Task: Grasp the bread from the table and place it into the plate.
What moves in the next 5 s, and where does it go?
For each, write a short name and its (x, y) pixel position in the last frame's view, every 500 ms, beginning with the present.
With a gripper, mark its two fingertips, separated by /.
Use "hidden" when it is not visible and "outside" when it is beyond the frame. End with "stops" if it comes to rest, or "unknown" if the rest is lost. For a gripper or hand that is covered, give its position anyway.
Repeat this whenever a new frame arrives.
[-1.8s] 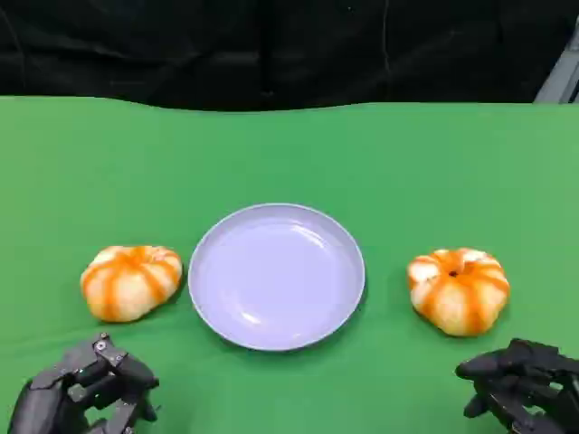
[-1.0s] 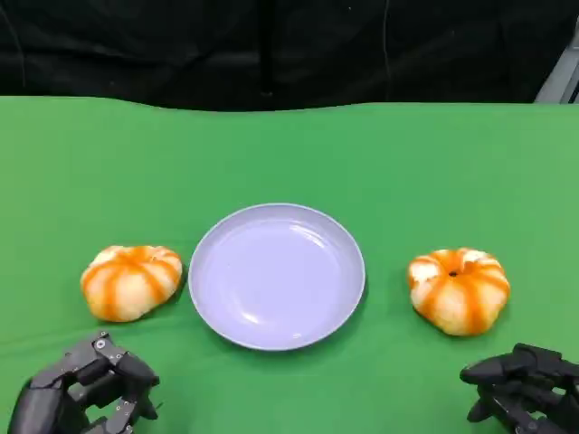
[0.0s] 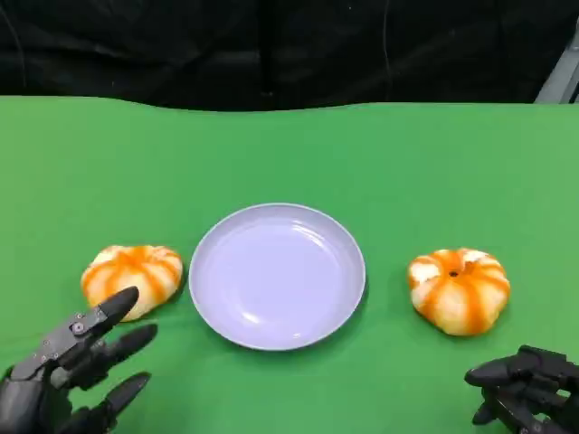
left gripper: (147, 375)/(137, 289) (150, 359)/(142, 268) (152, 343)/(146, 247) (151, 337)/(150, 247) (150, 334)/(154, 252) (152, 334)/(157, 257) (148, 329)/(152, 256) (141, 325)/(145, 257) (128, 319)/(138, 258) (119, 320)/(141, 263) (115, 322)/(140, 269)

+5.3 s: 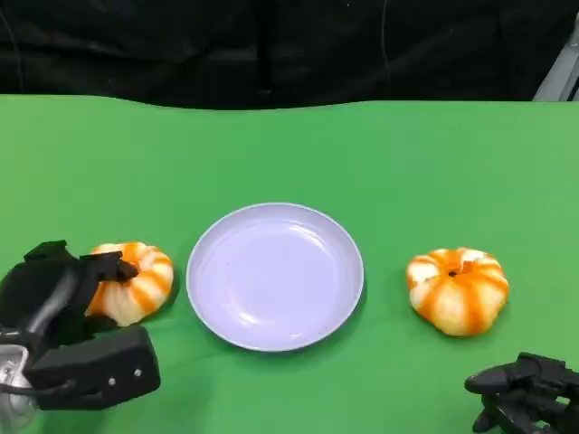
orange-striped ring bread: (125, 283) (119, 278) (136, 264) (153, 250) (194, 251) (221, 263) (245, 263) (259, 266) (270, 269) (286, 276) (302, 299)
left gripper: (117, 323)/(137, 273) (113, 319)/(129, 269) (128, 308)/(146, 256) (144, 297)/(162, 244) (178, 298)/(202, 247) (204, 311)/(228, 258) (226, 307)/(254, 256) (240, 307)/(269, 259) (250, 307)/(281, 260) (263, 314)/(291, 254) (279, 322)/(297, 242)

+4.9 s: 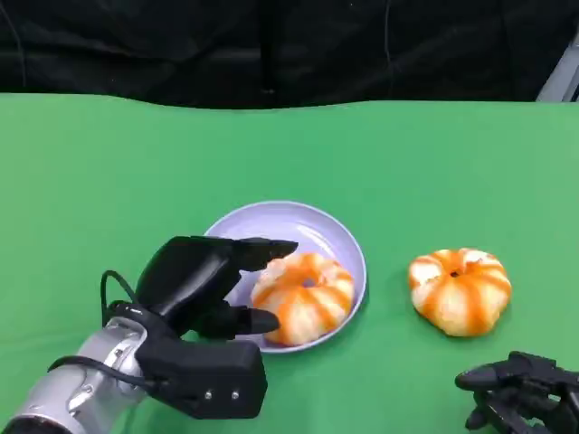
left gripper: (278, 323)/(297, 245) (282, 318)/(296, 231) (268, 303)/(272, 208) (239, 295)/(235, 197) (197, 305)/(189, 210) (154, 318)/(146, 231) (133, 337)/(125, 257) (136, 345)/(125, 270) (137, 349)/(140, 293) (136, 354)/(157, 320) (135, 359)/(163, 349)

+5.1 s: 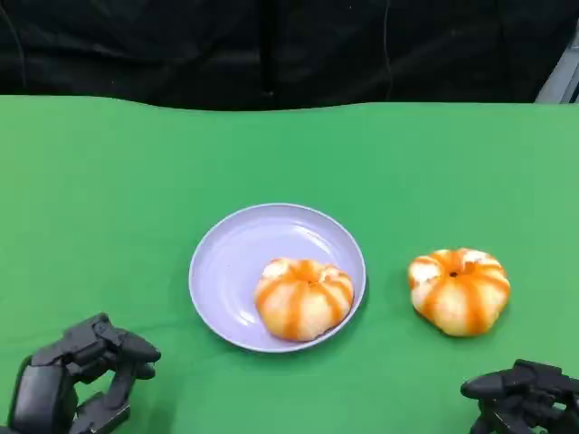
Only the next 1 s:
left gripper: (134, 360)/(160, 355) (133, 363)/(157, 360) (143, 370)/(164, 364)

